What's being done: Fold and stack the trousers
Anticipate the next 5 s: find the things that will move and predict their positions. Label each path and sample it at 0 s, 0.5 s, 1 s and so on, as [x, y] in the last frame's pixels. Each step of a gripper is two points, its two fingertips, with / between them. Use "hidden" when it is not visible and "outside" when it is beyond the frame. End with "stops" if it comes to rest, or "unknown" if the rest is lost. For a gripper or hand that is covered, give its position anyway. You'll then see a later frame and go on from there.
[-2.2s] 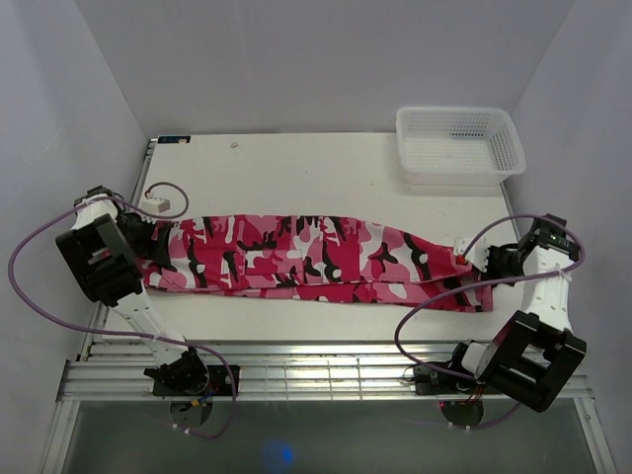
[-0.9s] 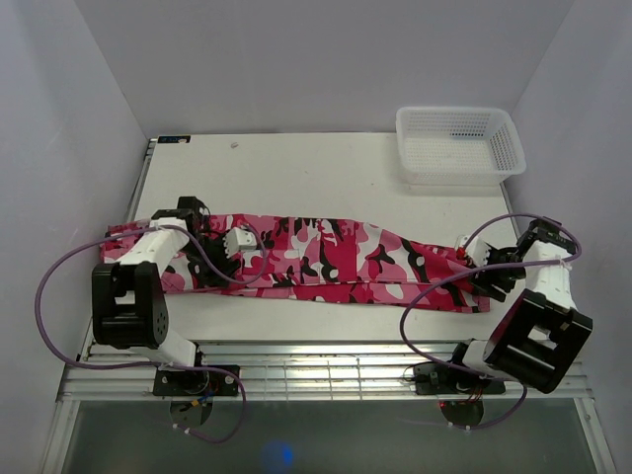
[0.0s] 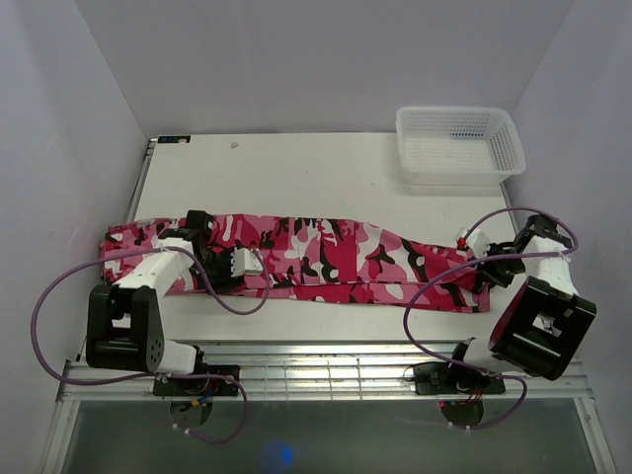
robot's left gripper: [231, 274]/[231, 292] [228, 283]/[228, 285] [214, 267]/[214, 269] [206, 291]/[206, 293] [208, 261]/[208, 262] [209, 298]/[210, 306] [207, 236]/[216, 264] [215, 248]/[232, 262] [215, 256]/[233, 268] stops
robot's right gripper: [483, 278]/[483, 278] [484, 275]/[484, 274] [486, 272]/[486, 272] [475, 306]/[476, 305] [486, 272]/[486, 271] [480, 316]/[482, 301] [502, 253]/[515, 224] [466, 256]/[477, 244] [465, 271]/[469, 269] [474, 252]/[474, 251] [472, 259]/[472, 258]

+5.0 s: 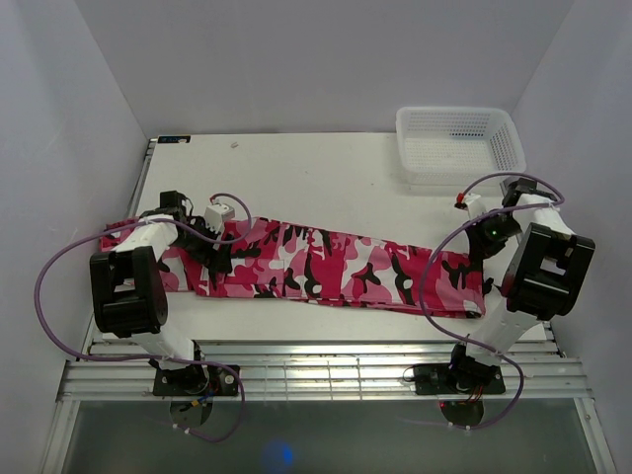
pink camouflage trousers: [290, 264] [291, 263] [291, 263] [310, 261] [343, 259] [345, 259] [346, 260] [346, 258] [346, 251] stops
robot's left gripper: [212, 257]/[231, 270] [212, 256]/[231, 269] [202, 230]/[226, 239] [189, 239]/[214, 240] [175, 238]/[201, 237] [145, 274]/[164, 260] [166, 277]/[176, 264] [158, 242]/[158, 242] [168, 208]/[168, 208] [160, 216]/[160, 216] [150, 259]/[167, 248]
robot's right gripper: [472, 259]/[472, 259] [473, 250]/[477, 247] [456, 243]/[466, 235] [450, 276]/[458, 269] [488, 271]/[505, 255] [447, 262]/[462, 241] [440, 273]/[456, 254] stops

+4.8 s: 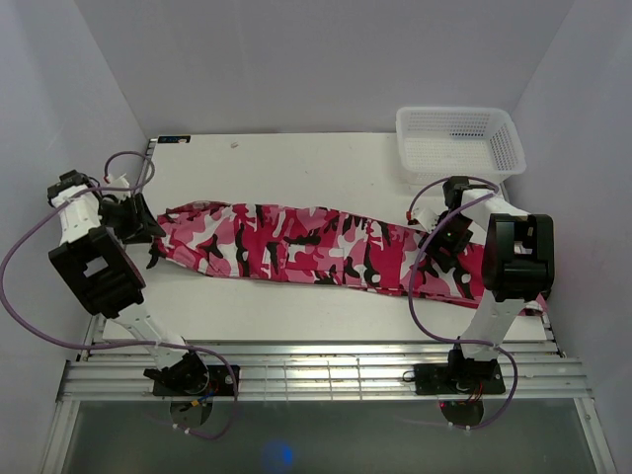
robot's left gripper: [154, 240]/[165, 233] [137, 265]/[153, 253] [150, 261]/[164, 248] [147, 253]/[162, 243] [160, 259]/[168, 253] [156, 237]/[156, 237] [167, 193]/[167, 193] [164, 205]/[170, 200] [166, 210]/[170, 206] [152, 210]/[158, 207] [160, 218]/[165, 215]

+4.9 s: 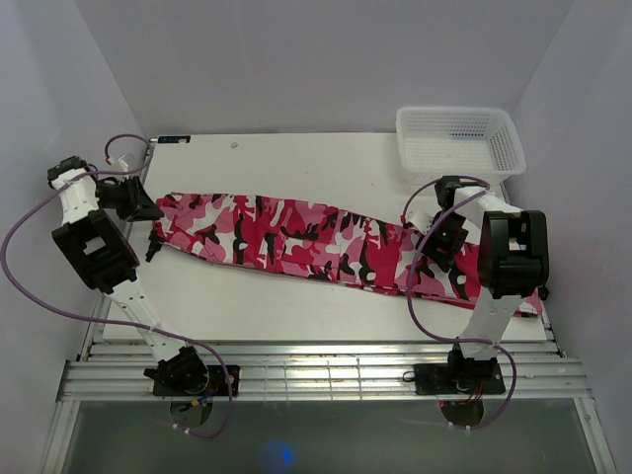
pink camouflage trousers: [343, 248] [343, 248] [343, 248] [325, 245] [312, 244] [312, 244] [319, 241] [326, 241] [308, 243] [289, 244] [282, 244]
robot's left gripper: [160, 217]/[164, 214] [168, 225]/[174, 220] [184, 183]/[194, 182] [192, 218]/[199, 213] [175, 223]/[183, 218] [176, 224]/[186, 217] [177, 227]/[187, 220] [177, 238]/[195, 230] [177, 247]/[197, 240] [183, 269]/[203, 264] [183, 269]/[203, 264]
robot's right gripper: [445, 271]/[453, 255] [445, 271]/[454, 254] [423, 251]/[435, 231] [452, 243]/[475, 232] [484, 263]/[513, 263] [479, 270]/[507, 274] [470, 266]/[470, 266] [513, 236]/[513, 236] [421, 205]/[422, 205] [348, 207]/[348, 207] [320, 221]/[320, 221]

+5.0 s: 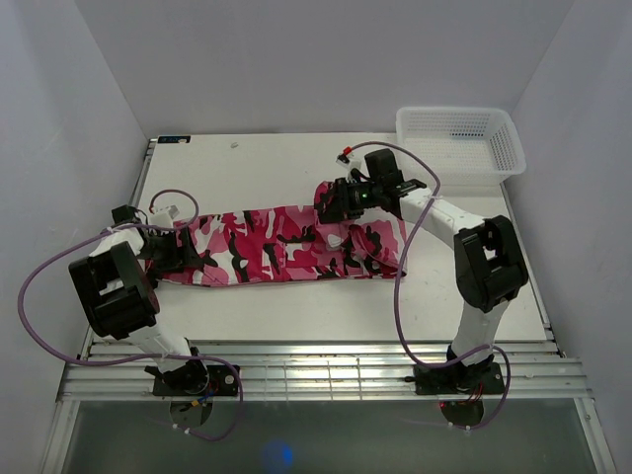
robot's left gripper: [183, 269]/[204, 264] [183, 269]/[204, 264] [183, 269]/[204, 265] [185, 269]/[206, 264] [207, 219]/[225, 219] [235, 247]/[252, 233] [261, 256]/[281, 242] [254, 260]/[274, 251] [248, 258]/[266, 251] [243, 255]/[269, 246] [254, 260]/[270, 254]
robot's right gripper: [321, 220]/[322, 220] [306, 231]/[307, 231] [290, 238]/[290, 238] [271, 240]/[289, 239] [315, 209]/[328, 204] [379, 242]/[397, 227] [391, 271]/[405, 257] stops

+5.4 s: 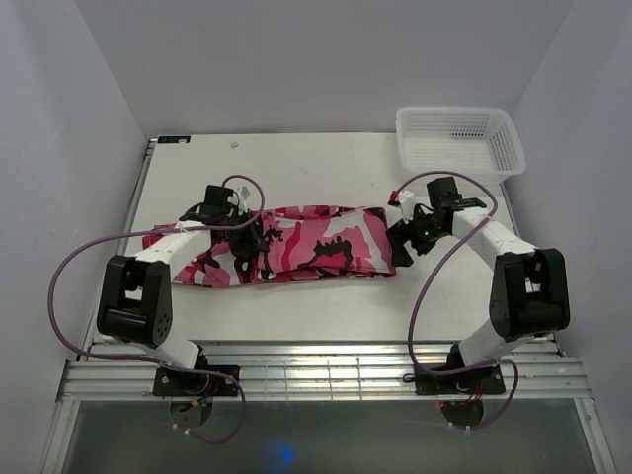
pink camouflage trousers: [274, 245] [274, 244] [274, 244] [274, 244] [274, 245] [274, 245] [274, 245] [274, 245] [276, 243] [316, 242] [341, 242]
robot's left gripper: [267, 249]/[268, 249] [294, 223]/[294, 223] [306, 217]/[306, 217] [302, 231]/[302, 231] [322, 236]/[334, 234] [321, 232]/[340, 227] [284, 217]/[302, 210] [255, 220]/[274, 210] [215, 227]/[233, 218] [183, 263]/[196, 257] [177, 256]/[192, 251]
robot's right gripper: [393, 263]/[411, 247] [401, 249]/[418, 231] [361, 256]/[375, 230] [312, 230]/[330, 219] [356, 212]/[374, 216] [350, 223]/[366, 231] [325, 233]/[340, 242] [312, 233]/[322, 239] [342, 212]/[342, 212] [507, 175]/[507, 175] [521, 206]/[521, 206]

